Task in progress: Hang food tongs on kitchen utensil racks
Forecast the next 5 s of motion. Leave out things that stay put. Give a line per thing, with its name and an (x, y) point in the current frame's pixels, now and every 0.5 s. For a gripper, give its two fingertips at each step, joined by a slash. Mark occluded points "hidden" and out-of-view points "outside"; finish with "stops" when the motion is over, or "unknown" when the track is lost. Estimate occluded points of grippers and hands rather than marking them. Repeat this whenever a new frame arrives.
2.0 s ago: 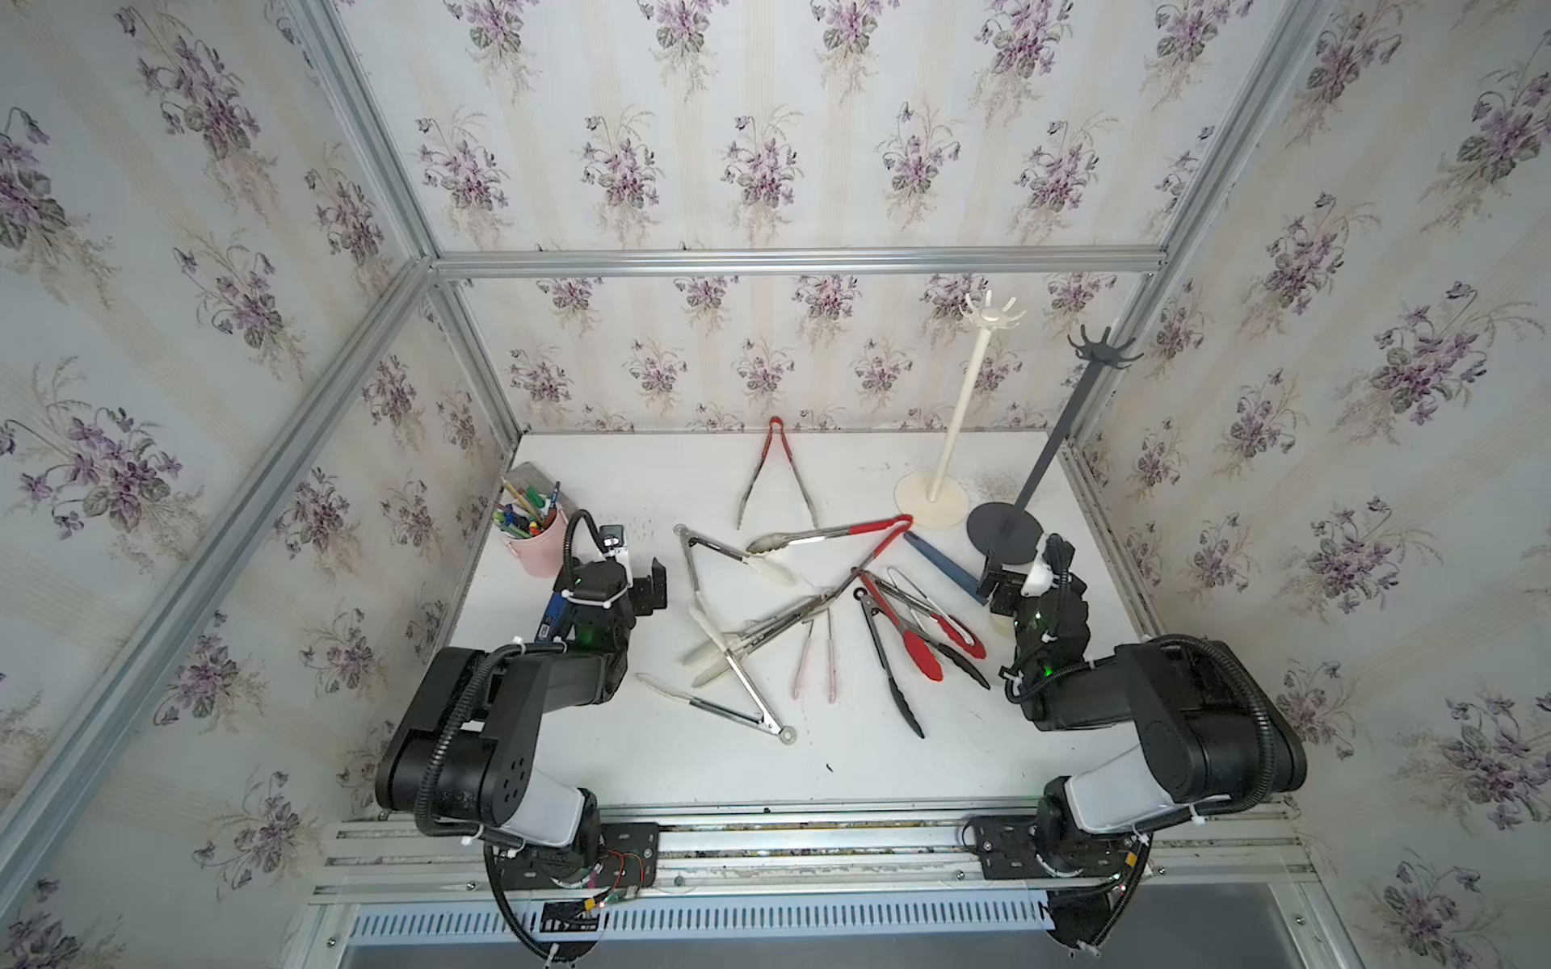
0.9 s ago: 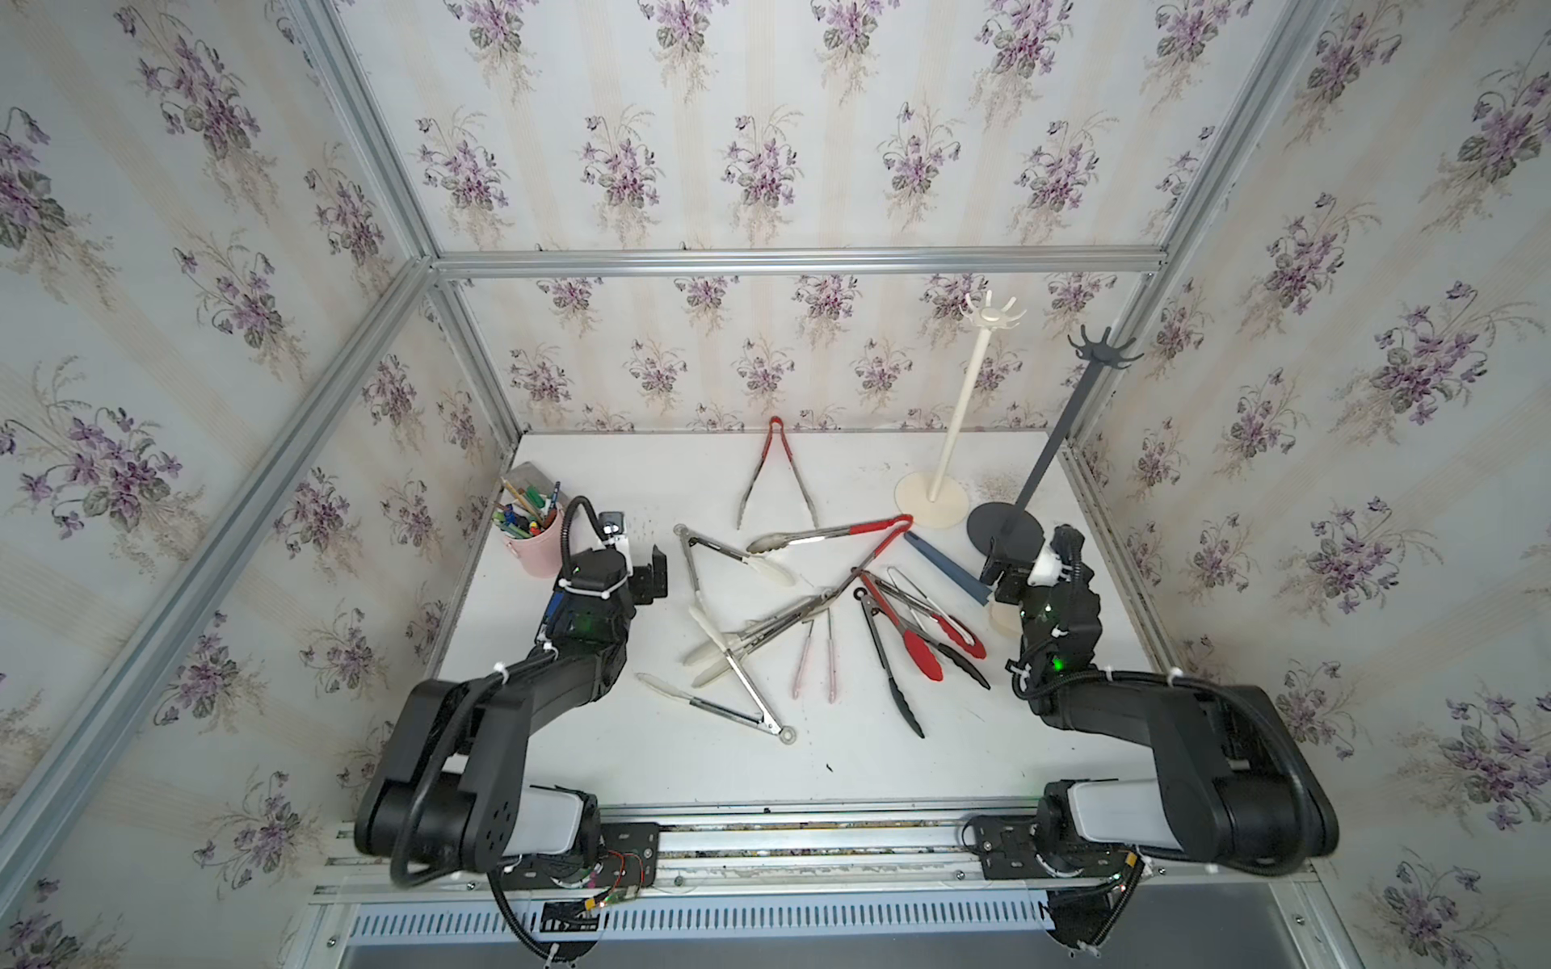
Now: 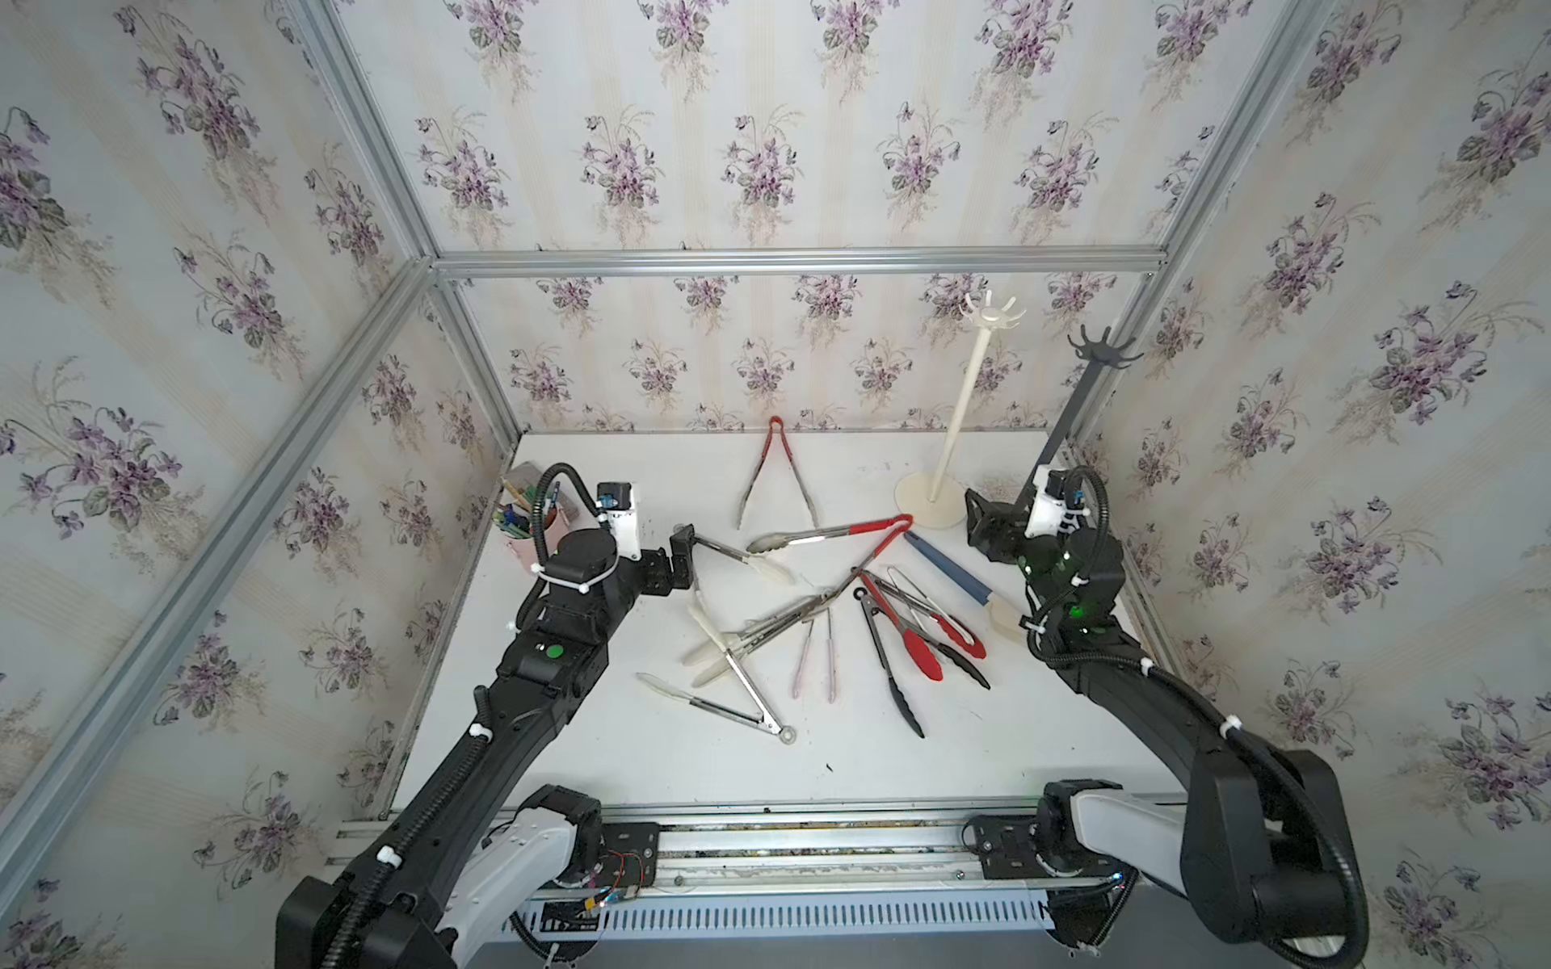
cream utensil rack: (960, 417) (960, 417) (960, 417) (960, 417) (960, 417) (956, 417) (938, 421) (906, 426) (880, 434) (868, 440) (865, 438)
red-handled steel tongs: (824, 560) (824, 560) (824, 560) (824, 560) (824, 560) (820, 560) (811, 564) (784, 571) (767, 575) stops
cream-tipped steel tongs: (720, 569) (720, 569) (720, 569) (720, 569) (720, 569) (720, 569) (707, 573) (684, 583) (672, 587) stops
robot's left gripper: (625, 526)/(690, 530) (624, 541)/(688, 546) (621, 549)/(686, 553) (621, 554)/(686, 558) (620, 558)/(684, 562) (617, 563)/(682, 567) stops
robot's right gripper: (970, 491)/(1025, 489) (948, 425)/(996, 424) (950, 398)/(993, 399) (956, 390)/(981, 391) (955, 391)/(968, 391) (954, 393)/(964, 393) (936, 400)/(947, 398) (901, 405)/(911, 403) (870, 418)/(880, 416) (867, 426)/(878, 423) (862, 440)/(892, 431)

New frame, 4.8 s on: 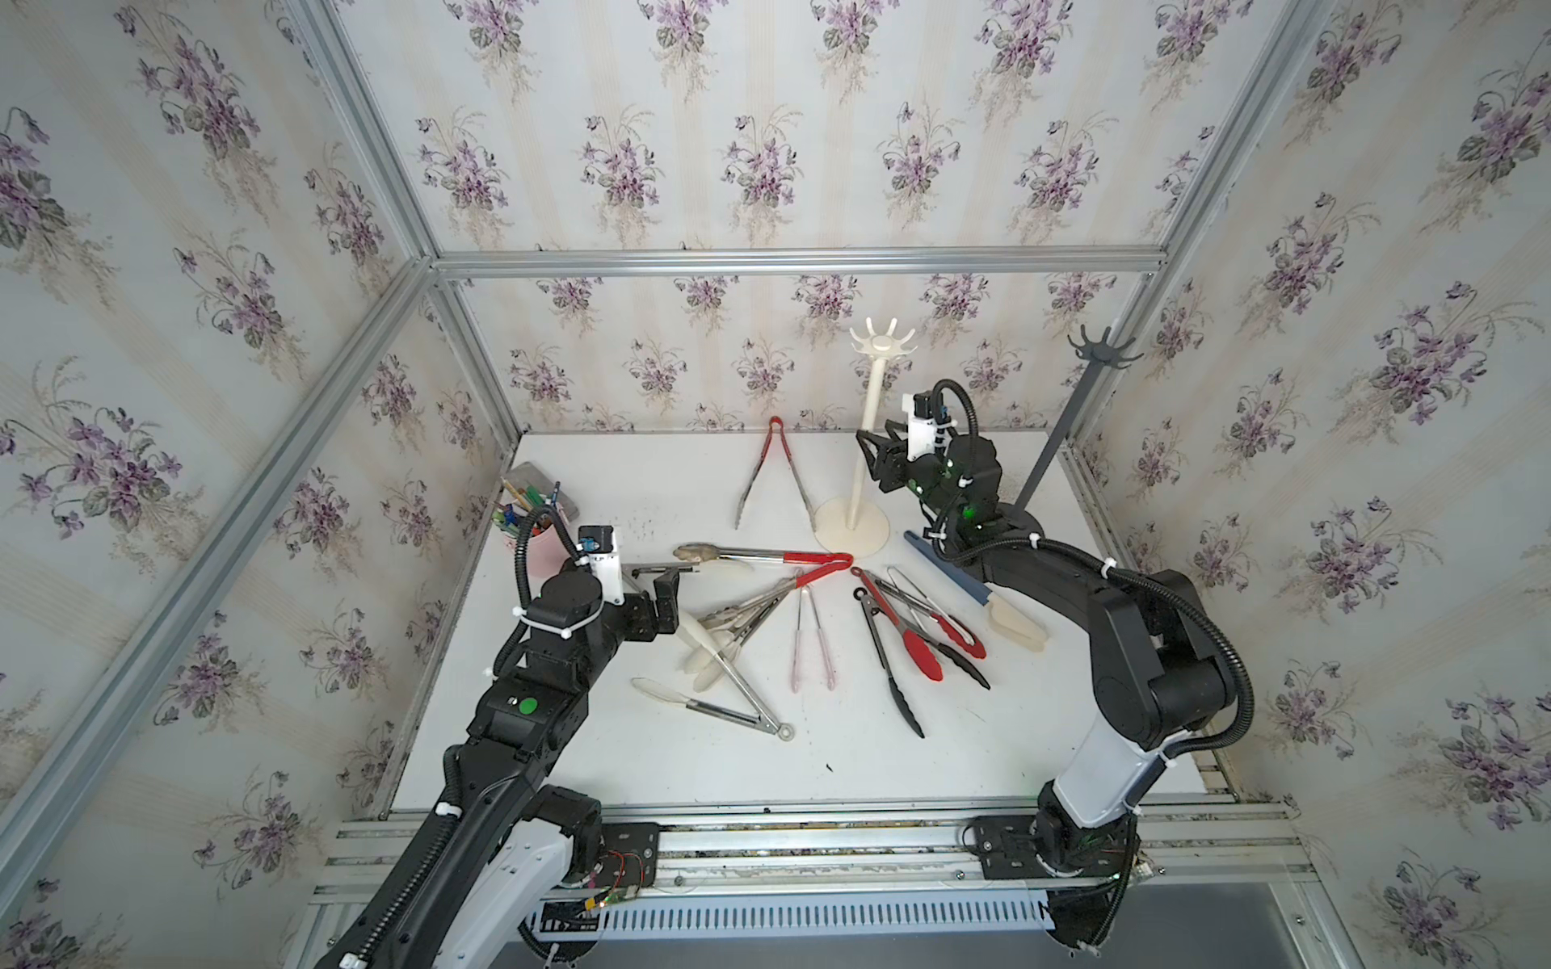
red-tipped tongs: (919, 623) (919, 623) (919, 623) (919, 623) (919, 623) (919, 619) (912, 598) (907, 570) (915, 540) (932, 505) (944, 461)
robot's left gripper: (610, 572)/(676, 574) (618, 571)/(682, 572) (640, 567)/(701, 569) (675, 576)/(734, 587) (679, 570)/(738, 583) (682, 564)/(741, 578) stops
robot's right gripper: (860, 431)/(886, 423) (869, 452)/(905, 442) (873, 509)/(907, 501) (879, 587)/(908, 585) (882, 612)/(902, 611) (888, 619)/(895, 618) (885, 597)/(889, 596) (879, 569)/(883, 568) (890, 545)/(894, 544) (913, 518)/(916, 516) (926, 468)/(930, 466)

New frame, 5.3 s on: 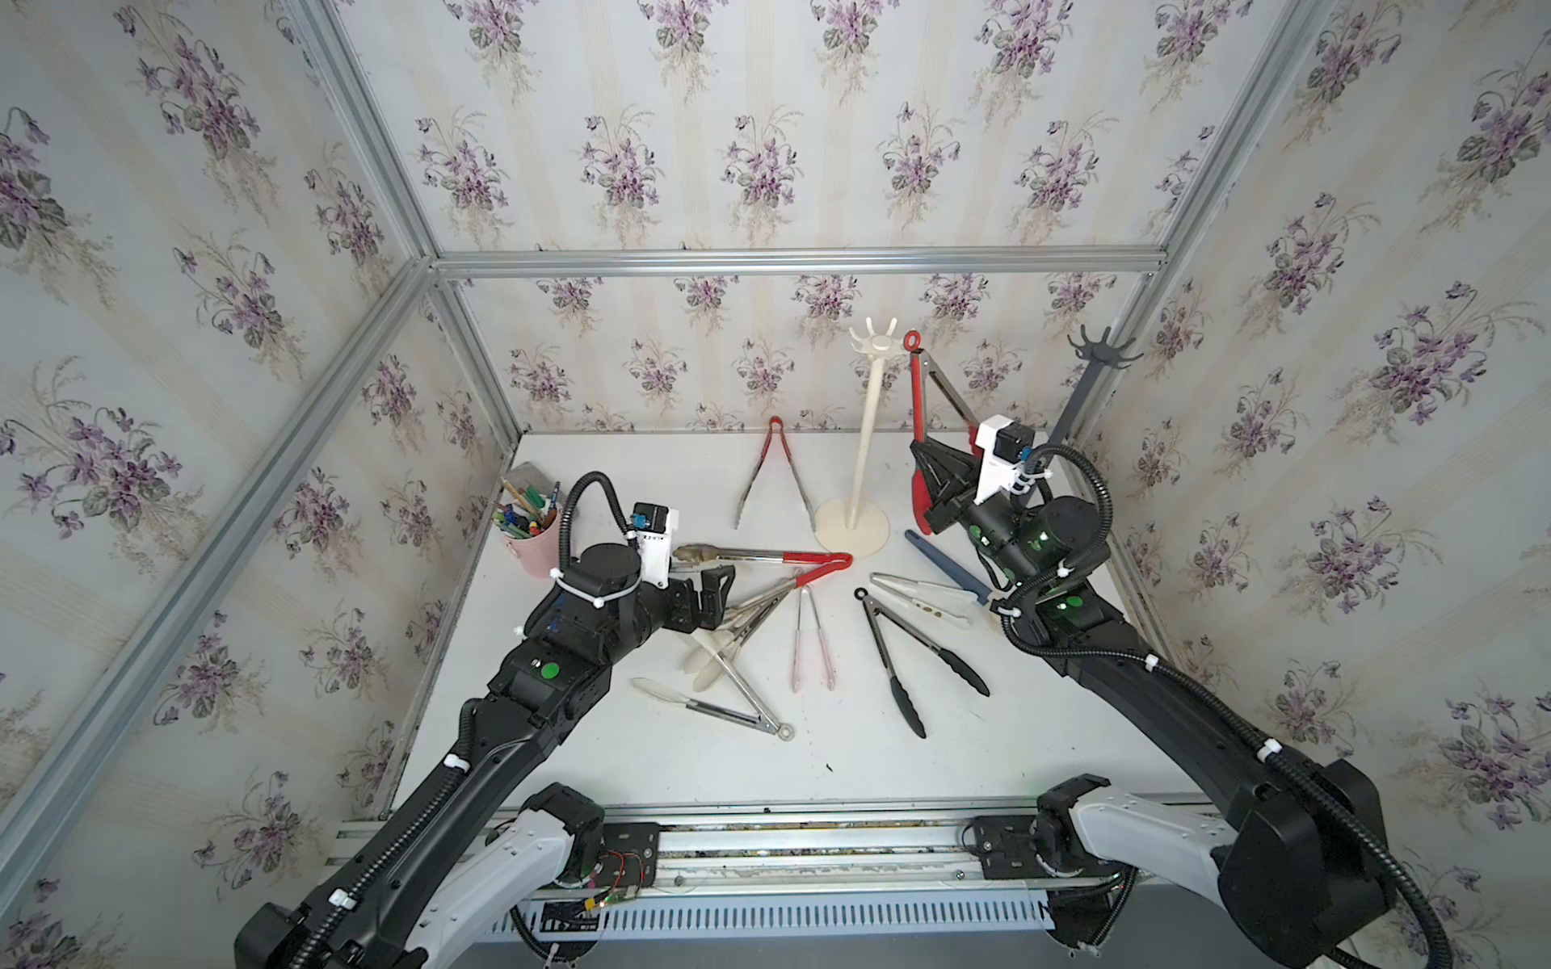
red-tipped tongs: (945, 429) (931, 414) (921, 411) (911, 407) (909, 407) (909, 409) (885, 400) stops
robot's right gripper: (917, 442)/(921, 439) (903, 426)/(908, 424) (894, 417)/(898, 415) (887, 418)/(891, 416) (884, 420)/(889, 418) (884, 422)/(889, 421) (877, 425)/(893, 420) (874, 442)/(913, 429) (888, 476)/(927, 467) (895, 505)/(930, 507) (893, 577)/(922, 579)

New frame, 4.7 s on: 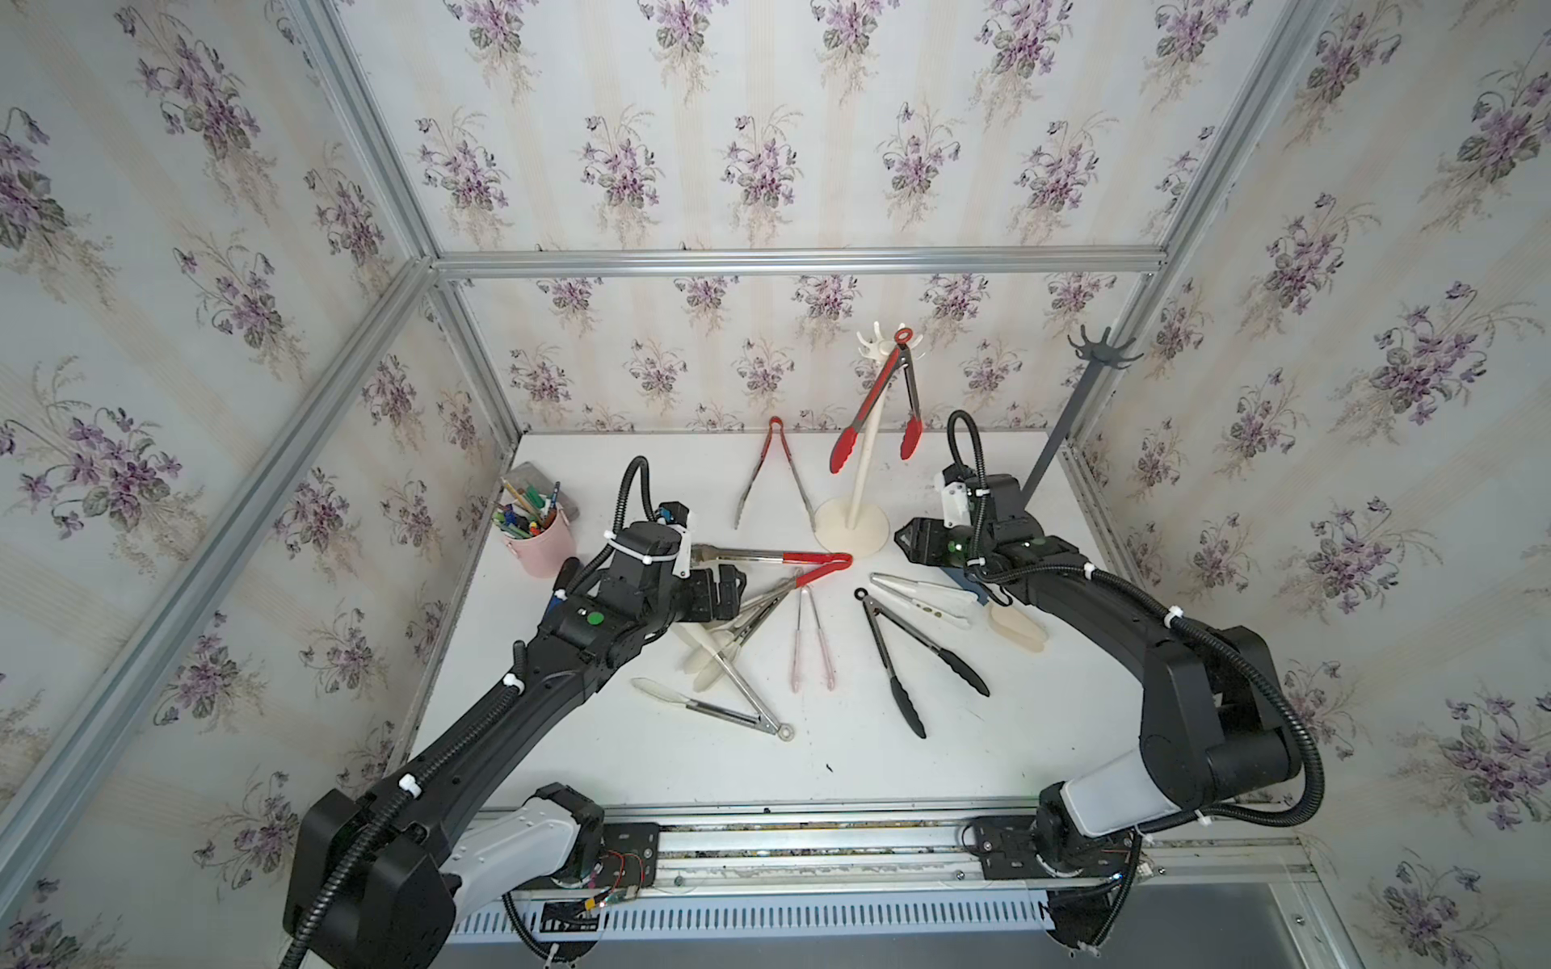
black tongs: (916, 661) (916, 661) (913, 660) (909, 659) (909, 645) (914, 608) (936, 552) (964, 498) (965, 445) (960, 427) (952, 434)
robot's right gripper: (898, 536)/(931, 539) (880, 607)/(908, 607) (872, 640)/(893, 641) (869, 648)/(875, 648) (873, 639)/(877, 639) (872, 594)/(877, 593) (900, 540)/(904, 538) (933, 491)/(936, 489) (941, 439)/(944, 437) (937, 420)/(940, 418) (930, 427)/(933, 426)

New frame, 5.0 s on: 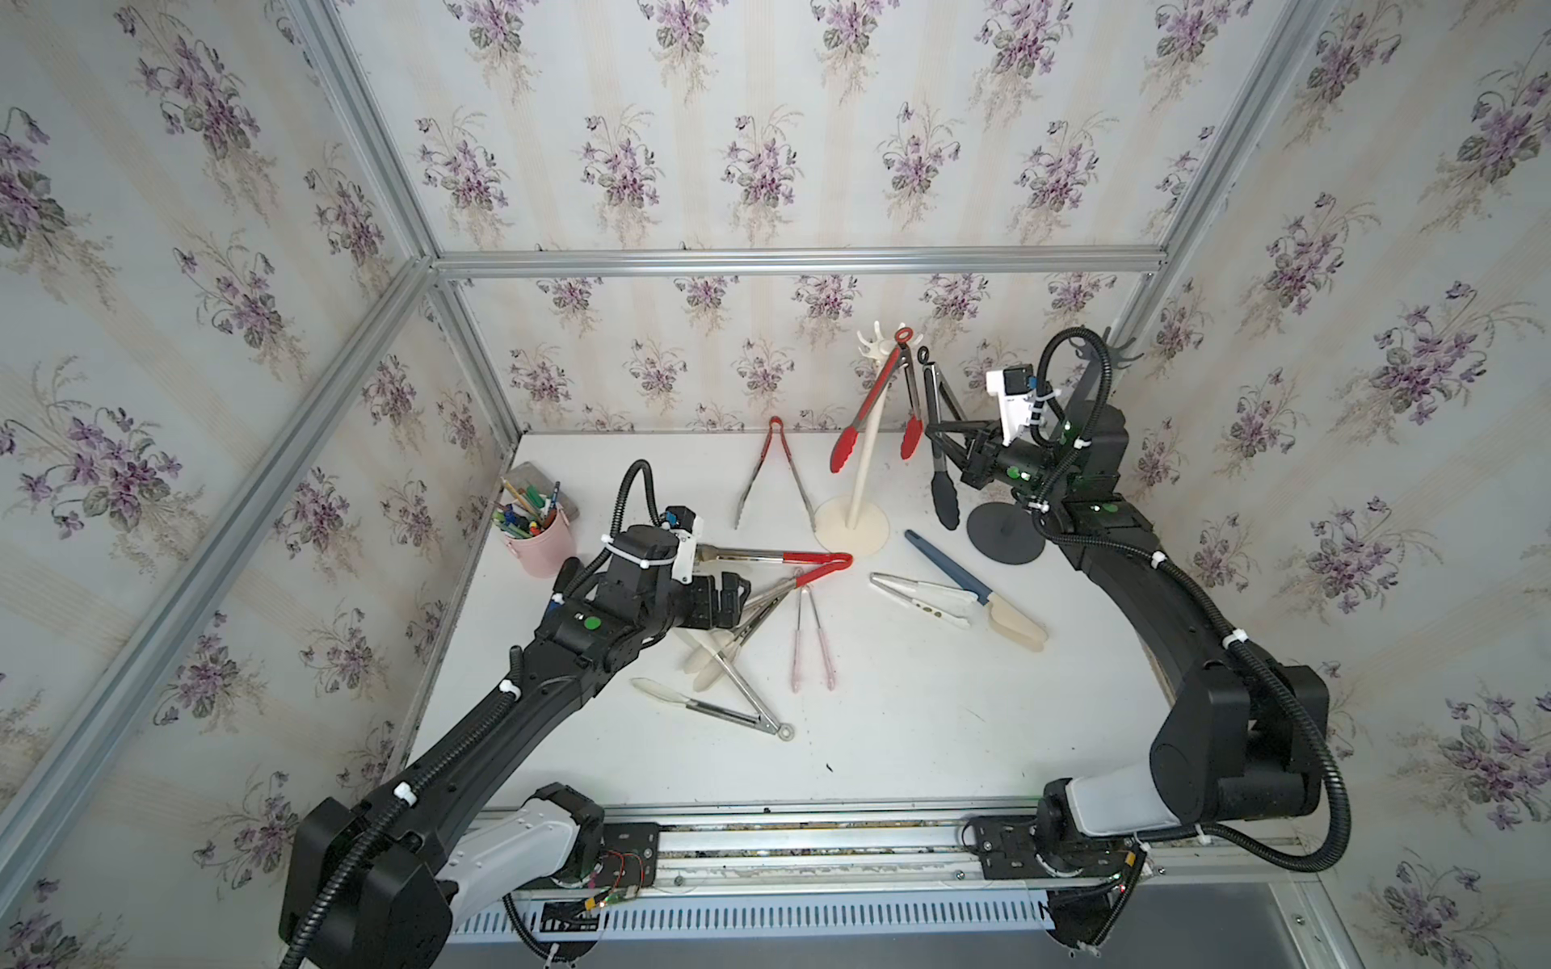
black tongs: (952, 434) (947, 437) (928, 434) stops
robot's left gripper: (690, 584)/(748, 588) (689, 585)/(748, 589) (691, 586)/(749, 589) (695, 587)/(752, 594) (706, 626)/(764, 648) (733, 638)/(791, 664) (772, 665)/(810, 676) (780, 658)/(802, 663) (795, 659)/(799, 660) (785, 662)/(789, 663) (788, 641)/(792, 643)
robot's right gripper: (930, 427)/(933, 426) (926, 433)/(929, 431) (925, 433)/(943, 425) (937, 459)/(970, 454) (944, 518)/(986, 519) (940, 571)/(981, 573) (942, 581)/(983, 587) (940, 591)/(981, 598) stops

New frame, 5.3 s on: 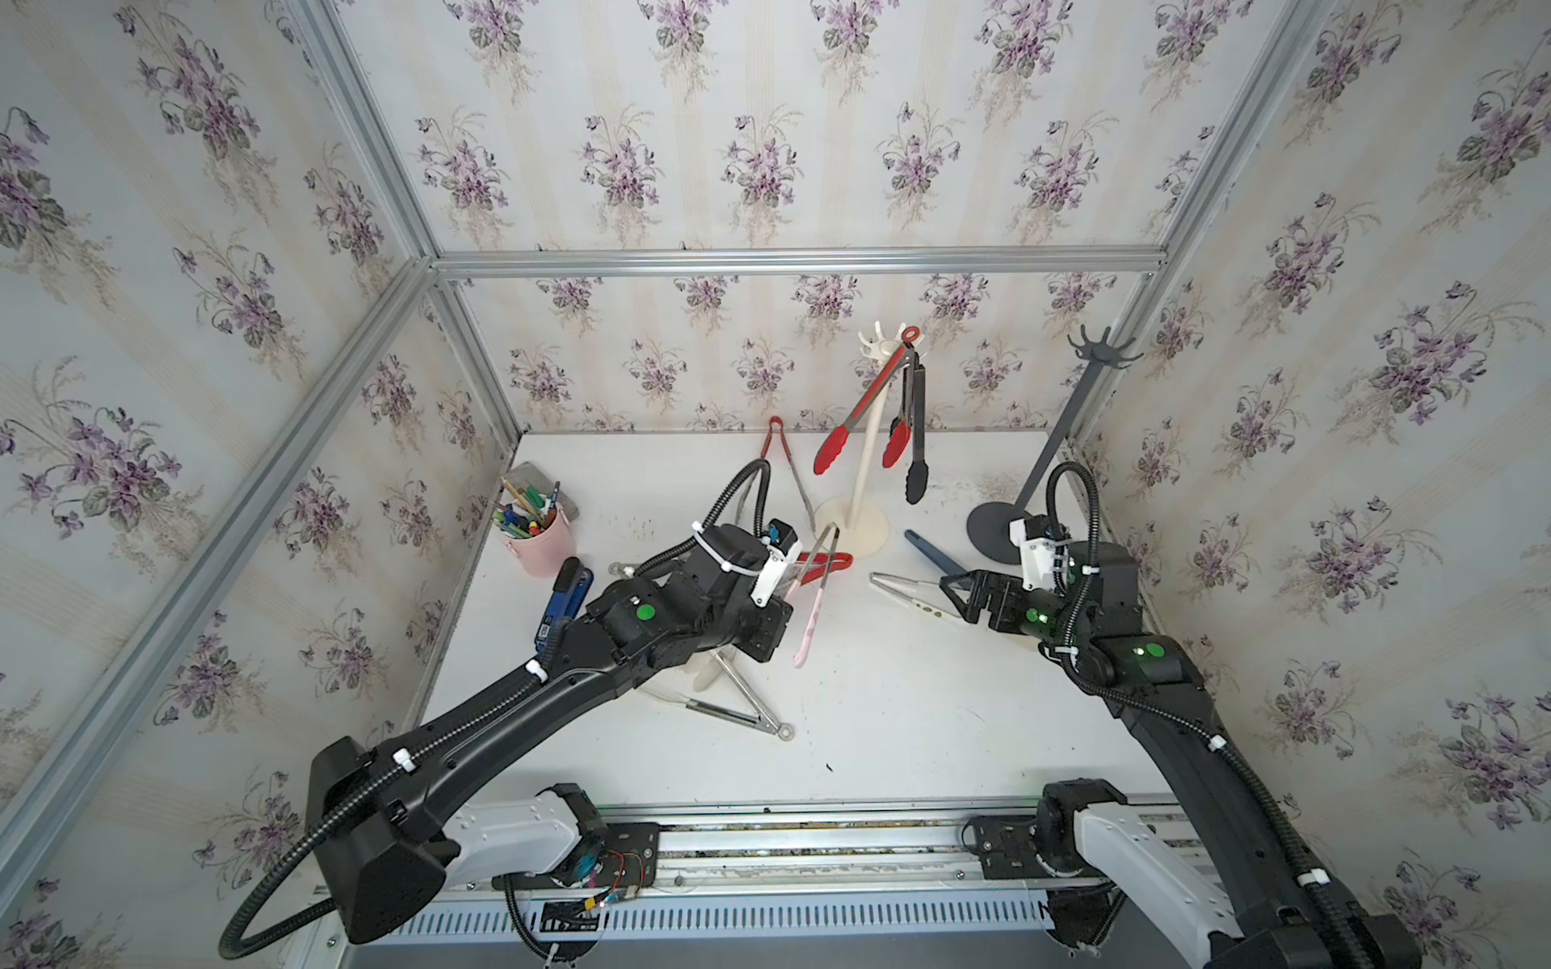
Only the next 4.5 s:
pink-tipped tongs: (805, 594) (802, 522) (813, 470) (829, 436) (839, 423) (844, 419) stops
robot's left gripper: (781, 610)/(785, 613) (773, 541)/(777, 544) (795, 474)/(798, 477) (814, 446)/(817, 449) (822, 433)/(825, 436) (823, 435)/(825, 438) (805, 428)/(830, 453) (774, 413)/(820, 450) (745, 423)/(799, 454) (712, 526)/(768, 550)

